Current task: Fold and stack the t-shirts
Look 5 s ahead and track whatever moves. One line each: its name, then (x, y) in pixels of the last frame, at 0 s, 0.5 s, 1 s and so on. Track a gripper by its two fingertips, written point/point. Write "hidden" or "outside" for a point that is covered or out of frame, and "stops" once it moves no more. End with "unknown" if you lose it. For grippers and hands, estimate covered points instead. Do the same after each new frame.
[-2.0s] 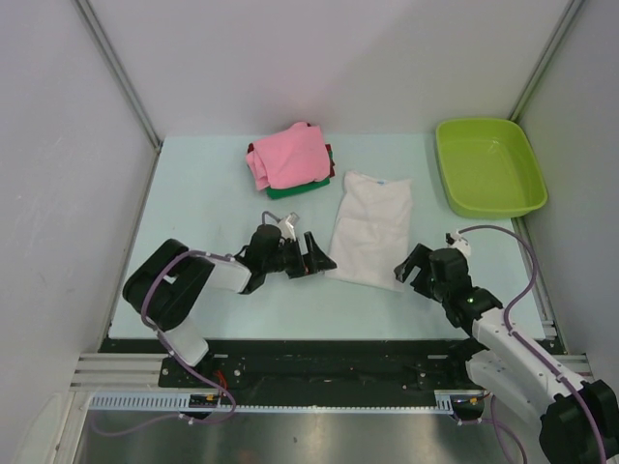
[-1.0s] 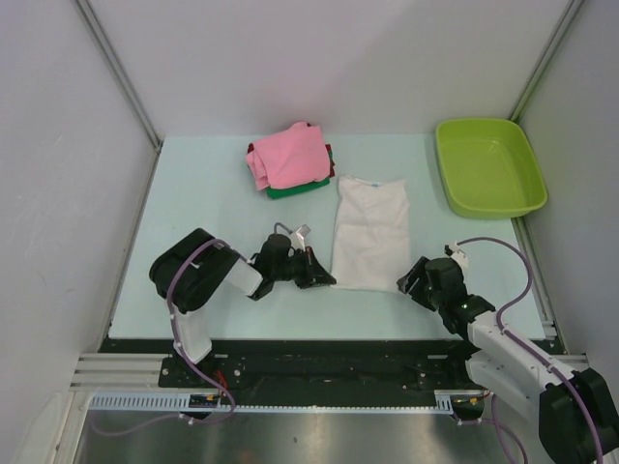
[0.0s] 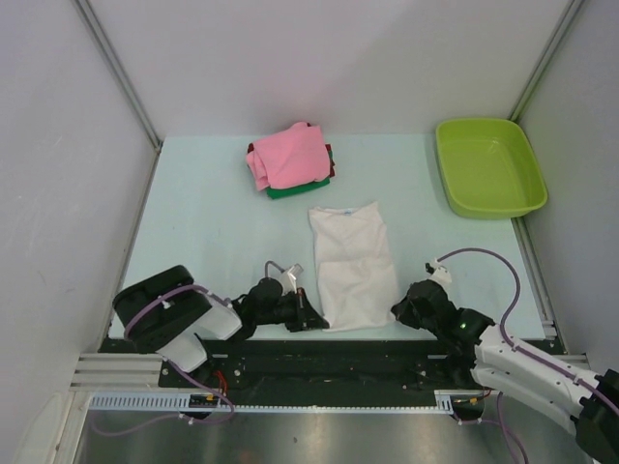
white t-shirt: (353, 268) (351, 253) (351, 242) (352, 236) stops
robot's left gripper: (329, 323)/(329, 323) (336, 280)/(336, 280) (321, 254)/(321, 254) (319, 224)/(319, 224) (302, 216)/(320, 201) (309, 209)/(330, 201) (297, 270)/(316, 261) (270, 266)/(292, 256) (265, 278)/(289, 268) (264, 273)/(287, 262) (269, 266)/(291, 256)
robot's right gripper: (394, 309)/(394, 309) (391, 272)/(391, 272) (390, 235)/(390, 235) (383, 206)/(383, 206) (371, 193)/(391, 207) (372, 167)/(398, 178) (337, 241)/(368, 231) (352, 287)/(369, 259) (352, 284)/(363, 255) (347, 273)/(358, 245) (345, 252)/(349, 242)

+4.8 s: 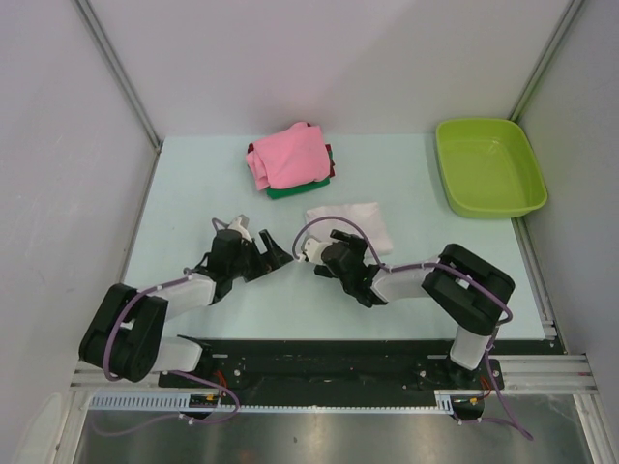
white t-shirt: (348, 233) (349, 236) (349, 239) (347, 244) (348, 253) (348, 255) (351, 245) (353, 232) (348, 179) (337, 150) (304, 144)
robot's left gripper: (268, 268)/(290, 257) (274, 264)/(294, 254) (303, 263)/(310, 247) (324, 262)/(330, 245) (331, 255)/(337, 237) (331, 255)/(337, 237) (340, 245)/(340, 245) (349, 223)/(349, 223) (350, 163)/(350, 163) (341, 131)/(341, 131) (301, 130)/(301, 130)
robot's right gripper: (343, 258)/(354, 235) (347, 248)/(347, 248) (347, 247)/(347, 247) (345, 250)/(346, 249) (348, 260)/(348, 260) (348, 264)/(348, 264) (345, 269)/(346, 268) (352, 274)/(376, 249) (363, 250)/(401, 243) (352, 271)/(387, 261) (348, 276)/(382, 265)

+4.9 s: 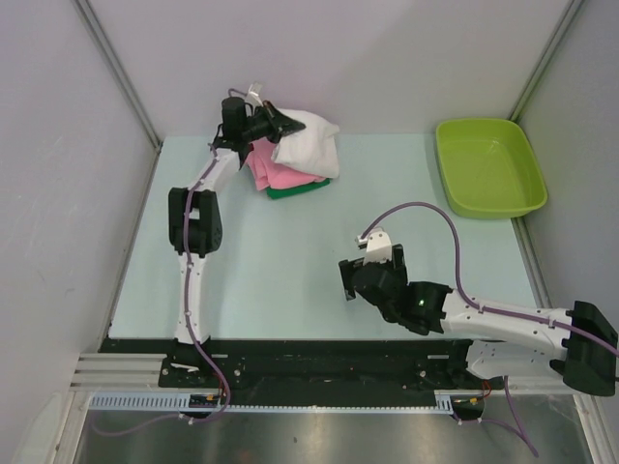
white t-shirt: (306, 143) (291, 153) (286, 155) (280, 161) (280, 161) (280, 161) (281, 160) (283, 160) (285, 158) stops
robot's left gripper: (305, 127)/(305, 127) (274, 144)/(274, 144) (254, 159)/(264, 139) (225, 201)/(241, 177) (212, 210)/(230, 185) (235, 203)/(248, 180) (236, 182)/(249, 160) (244, 174)/(256, 154) (250, 165)/(257, 153) (258, 143)/(264, 134) (266, 151)/(273, 142)
robot's right gripper: (348, 275)/(383, 265) (344, 279)/(378, 268) (342, 280)/(376, 269) (355, 278)/(389, 270) (353, 279)/(387, 273) (338, 274)/(371, 263) (337, 275)/(370, 265) (337, 277)/(369, 266) (335, 280)/(367, 268) stops

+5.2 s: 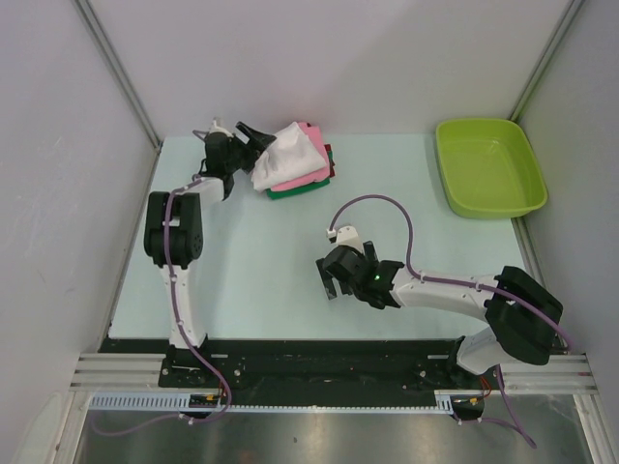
robot's left gripper: (263, 155)/(275, 138) (248, 173)/(261, 154) (239, 207)/(253, 187) (249, 221)/(263, 205) (253, 226)/(267, 210) (253, 226)/(268, 211) (256, 229)/(270, 214) (255, 229)/(270, 214) (255, 232)/(270, 217) (245, 226)/(262, 212) (230, 207)/(253, 199)
robot's right gripper: (332, 282)/(363, 270) (341, 242)/(374, 237) (300, 128)/(329, 126) (283, 147)/(308, 143) (282, 141)/(306, 138) (297, 144)/(302, 144) (309, 149)/(309, 149) (318, 146)/(318, 146) (309, 145)/(335, 147) (339, 130)/(371, 133) (383, 168)/(420, 173)

